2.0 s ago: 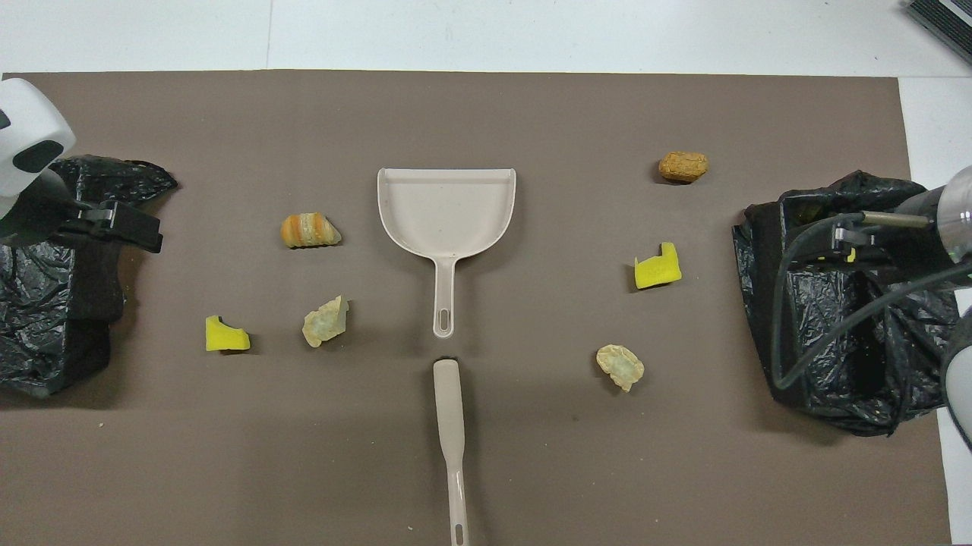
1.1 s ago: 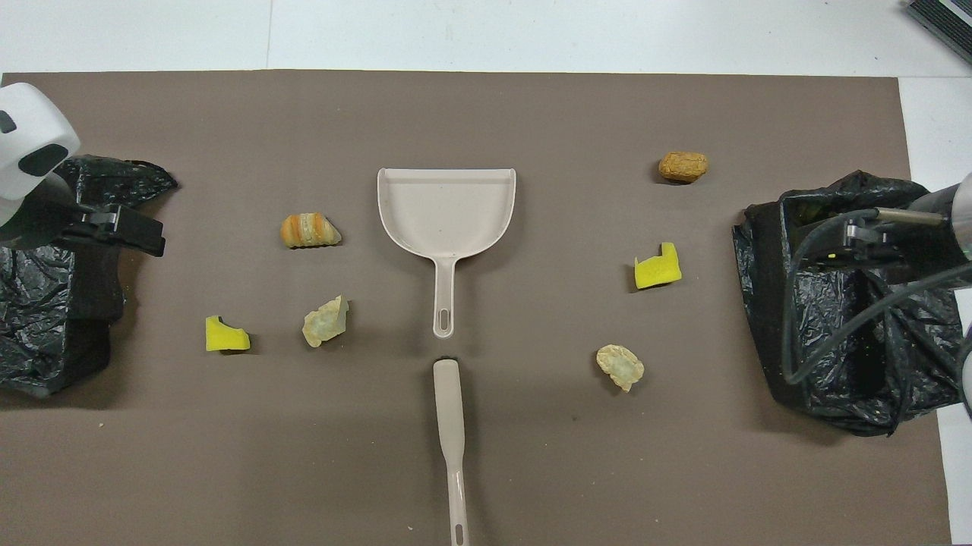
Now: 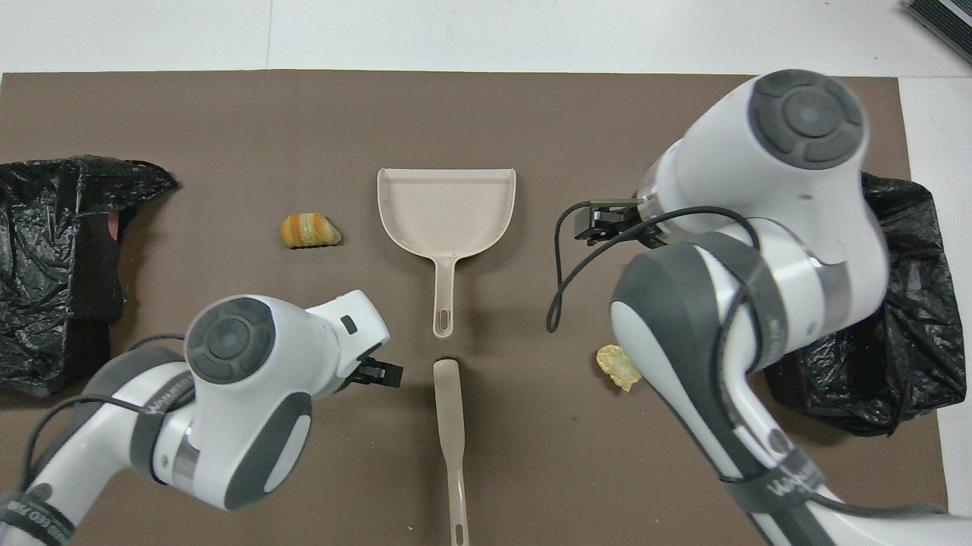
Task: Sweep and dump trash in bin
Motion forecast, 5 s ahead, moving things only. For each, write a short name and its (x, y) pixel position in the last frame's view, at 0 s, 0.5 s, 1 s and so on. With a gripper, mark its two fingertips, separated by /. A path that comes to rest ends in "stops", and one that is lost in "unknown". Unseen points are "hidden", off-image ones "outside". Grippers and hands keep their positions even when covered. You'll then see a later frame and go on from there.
beige dustpan: (447, 228) (447, 228) (447, 228) (447, 228) (449, 223) (456, 208) (467, 183) (483, 191) (489, 249) (475, 259) (464, 265)
beige hand brush: (451, 449) (451, 449) (451, 449) (451, 449) (451, 449) (450, 449) (436, 433) (388, 392) (212, 331) (173, 354) (189, 382)
robot's left gripper: (386, 373)/(328, 362) (441, 437)/(381, 432) (471, 483)/(412, 480) (475, 489)/(424, 489) (470, 487)/(430, 488) (459, 485)/(443, 485) (432, 446)/(416, 449) (352, 385)/(336, 392) (240, 355)/(224, 364) (199, 393)/(183, 402) (258, 405)/(243, 414)
robot's right gripper: (656, 241)/(588, 238) (549, 265)/(488, 266) (480, 287)/(423, 289) (461, 302)/(411, 306) (450, 301)/(430, 302) (473, 272)/(453, 274) (537, 238)/(520, 249) (584, 231)/(576, 248) (577, 231)/(577, 250) (552, 243)/(553, 262) (547, 258)/(547, 277)

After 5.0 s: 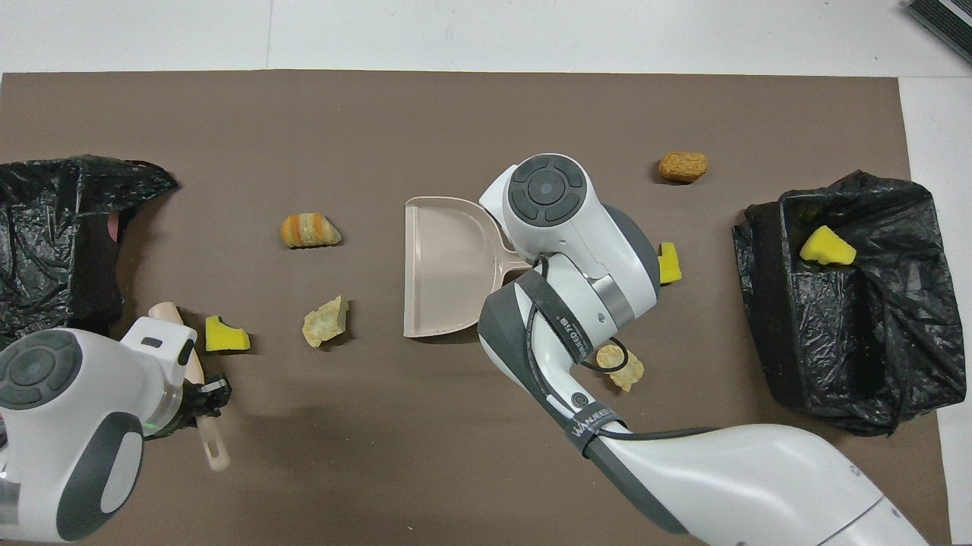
beige dustpan: (463, 265) (461, 270) (463, 273) (464, 272) (466, 270) (466, 270) (467, 269) (471, 264) (496, 241) (569, 229) (705, 257)
beige hand brush: (190, 384) (297, 359) (403, 328) (375, 303) (279, 267) (233, 263) (259, 272) (354, 302) (363, 314) (384, 362) (413, 409)
orange striped bread piece: (310, 231) (310, 231) (310, 231) (310, 231) (310, 231) (310, 231) (331, 232) (412, 238) (463, 218) (533, 204) (656, 233)
yellow sponge scrap: (226, 335) (295, 292) (375, 241) (388, 235) (390, 238) (390, 238) (405, 238) (463, 237) (506, 216) (580, 202) (708, 227)
pale angular bread chunk: (325, 322) (376, 302) (434, 280) (443, 276) (442, 276) (442, 276) (447, 275) (466, 271) (496, 250) (568, 239) (701, 268)
robot's left gripper: (264, 404)/(249, 414) (370, 378)/(357, 388) (439, 352)/(425, 358) (388, 328)/(372, 333) (282, 294)/(266, 298) (253, 299)/(238, 301) (341, 320)/(326, 318) (400, 351)/(385, 349) (362, 338)/(346, 339) (400, 391)/(384, 394) (433, 450)/(418, 453)
robot's right gripper: (547, 258)/(547, 277) (547, 251)/(549, 270) (549, 251)/(551, 270) (553, 248)/(555, 267) (553, 248)/(555, 267) (553, 248)/(555, 267) (553, 248)/(555, 266) (558, 243)/(560, 262) (576, 225)/(576, 245) (673, 203)/(674, 225) (812, 233)/(815, 256)

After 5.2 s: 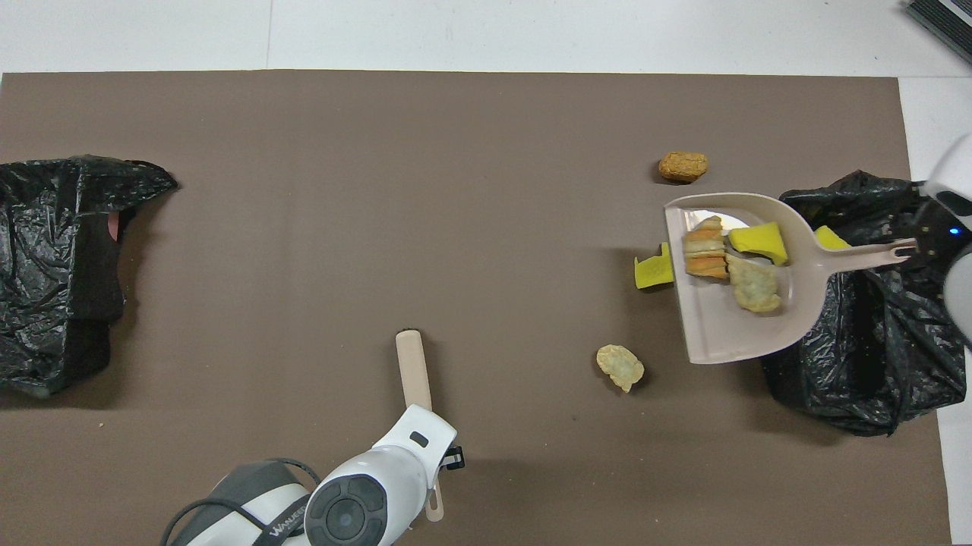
beige dustpan: (759, 271) (898, 315) (947, 317) (957, 327) (954, 330) (959, 319) (866, 271) (728, 201) (593, 157) (486, 164) (433, 181)
orange striped bread piece: (705, 249) (842, 288) (886, 290) (873, 309) (822, 343) (822, 343) (822, 343) hidden (822, 343) stops
yellow sponge scrap: (758, 241) (897, 280) (944, 282) (922, 299) (849, 312) (852, 296) hidden hidden (852, 296) stops
pale angular bread chunk: (753, 284) (895, 324) (937, 327) (900, 324) (811, 284) (811, 284) (811, 284) hidden (811, 284) stops
robot's left gripper: (439, 451)/(415, 456) (426, 392)/(370, 403) (343, 317)/(284, 326) (239, 246)/(174, 255) (135, 239)/(61, 243) (122, 250)/(43, 246) (119, 265)/(41, 261) (115, 249)/(34, 244) (121, 250)/(41, 245) (114, 250)/(33, 246) (113, 250)/(33, 246)
robot's right gripper: (881, 244)/(886, 267) outside outside outside outside outside outside (807, 265)/(785, 281) (634, 221)/(612, 229) (505, 225)/(484, 228) (431, 251)/(411, 253)

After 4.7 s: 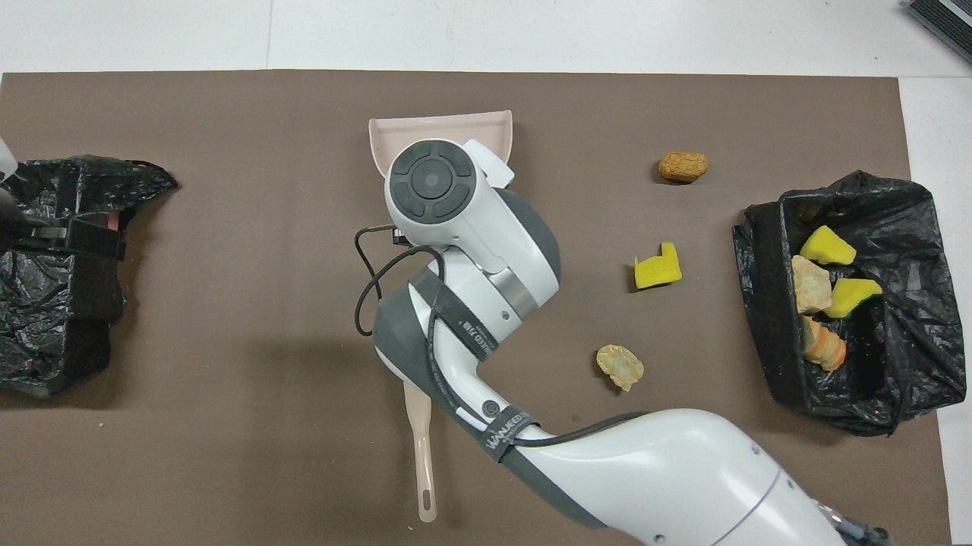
beige dustpan: (445, 174) (421, 188) (407, 195) (408, 195) (409, 196) (409, 196) (409, 196) (408, 196) (394, 184) (365, 165) (333, 170)
beige hand brush: (419, 420) (419, 420) (419, 420) (419, 420) (419, 420) (419, 420) (419, 420) (426, 428) (467, 434) (561, 432) (632, 442)
robot's left gripper: (113, 250)/(33, 246) (113, 250)/(33, 246) (120, 250)/(39, 245) (148, 250)/(69, 242) (276, 228)/(205, 226) (402, 232)/(342, 239) (436, 257)/(380, 260) (424, 264)/(394, 266) (407, 254)/(389, 255) (351, 239)/(332, 236) (278, 240)/(261, 230)
robot's right gripper: (457, 238)/(436, 240) (422, 258)/(402, 260) (423, 258)/(399, 260) (446, 279)/(392, 281) (471, 398)/(407, 405) (455, 461)/(400, 471) (453, 472)/(406, 480) (433, 486)/(416, 487) (452, 513)/(435, 509) (544, 503)/(528, 496) (610, 506)/(595, 496)

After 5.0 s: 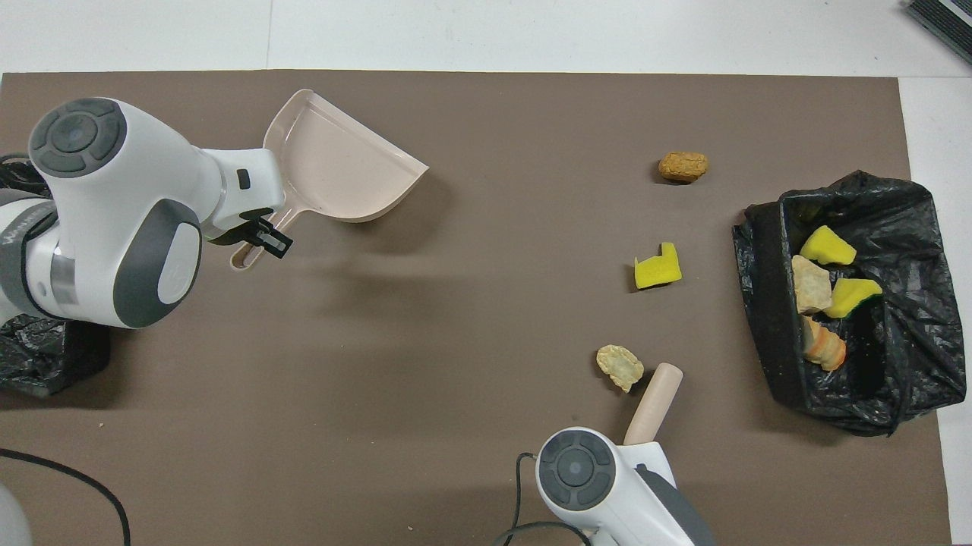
beige dustpan: (331, 170) (357, 212) (399, 279) (434, 311) (442, 312) stops
beige hand brush: (636, 443) (609, 414) (573, 369) (529, 374) (505, 364) (584, 286) (698, 197) (729, 184) (701, 211) (602, 250) (521, 307)
pale oval bread chunk: (620, 365) (594, 353) (551, 319) (500, 310) (455, 309) (459, 310) (445, 304) stops
brown nugget: (683, 167) (683, 167) (683, 167) (683, 167) (683, 167) (683, 167) (683, 167) (683, 167) (656, 177) (552, 210) (460, 264)
robot's left gripper: (278, 240)/(261, 230) (280, 263)/(268, 248) (312, 320)/(306, 301) (350, 337)/(347, 318) (356, 335)/(353, 316) (355, 334)/(351, 316) (356, 338)/(351, 319) (362, 340)/(355, 323) (364, 348)/(355, 331) (365, 354)/(356, 337) (364, 357)/(355, 341)
robot's right gripper: (612, 507)/(597, 497) (598, 475)/(583, 468) (554, 423)/(540, 417) (533, 432)/(518, 430) (500, 428)/(484, 431) (606, 347)/(590, 348) (719, 255)/(702, 258) (760, 241)/(743, 246) (725, 264)/(710, 268) (630, 300)/(616, 305) (546, 368)/(532, 375)

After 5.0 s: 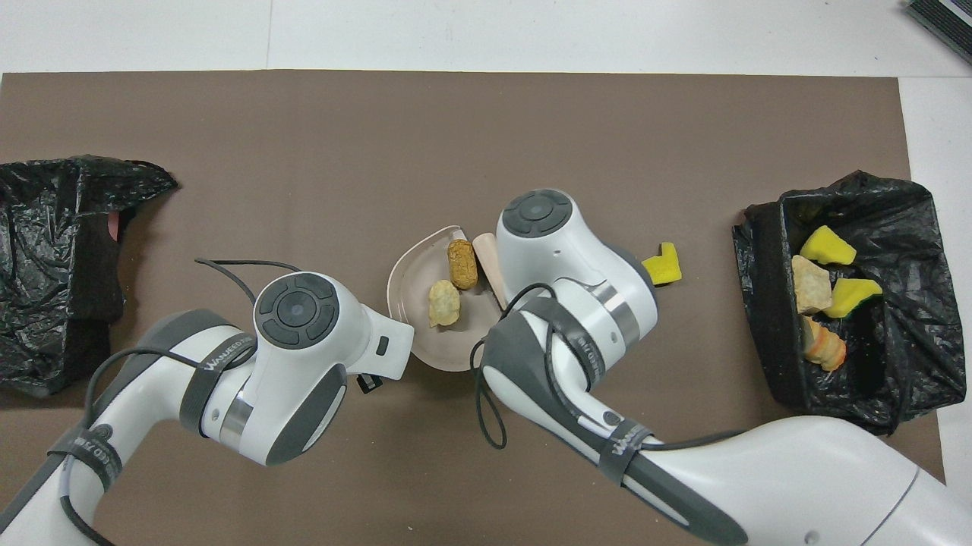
beige dustpan: (440, 305) (440, 305) (442, 306) (443, 306) (443, 308) (457, 321) (454, 320) (397, 269) (304, 229) (177, 231) (48, 264)
beige hand brush: (516, 308) (574, 303) (676, 282) (718, 302) (647, 326) (544, 360) (561, 343) (568, 371) (507, 417) (479, 443) (474, 451)
pale oval bread chunk: (443, 303) (440, 306) (442, 306) (443, 308) (443, 309) (457, 321) (454, 319) (397, 269) (307, 230) (182, 233) hidden
brown nugget: (462, 264) (442, 262) (448, 262) (450, 262) (450, 264) (466, 277) (463, 276) (406, 225) (327, 187) (213, 192) (64, 227)
L-shaped yellow sponge scrap: (658, 268) hidden (658, 268) (658, 268) (598, 283) (471, 356) (466, 356) (406, 308) (309, 269) (179, 272) hidden
robot's left gripper: (364, 357)/(355, 341) (363, 356)/(354, 339) (364, 354)/(355, 337) (364, 355)/(356, 338) (364, 356)/(356, 339) (376, 366)/(368, 349) (374, 365)/(367, 348) (309, 315)/(301, 297) (197, 250)/(193, 230) (57, 252)/(56, 231) outside
robot's right gripper: (552, 363)/(537, 370) (614, 367)/(597, 373) (695, 345)/(678, 346) (738, 360)/(721, 362) (673, 380)/(659, 385) (569, 419)/(554, 425) (588, 408)/(572, 412) (583, 442)/(566, 443) (514, 496)/(496, 497) (488, 513)/(472, 514) (503, 510)/(460, 513)

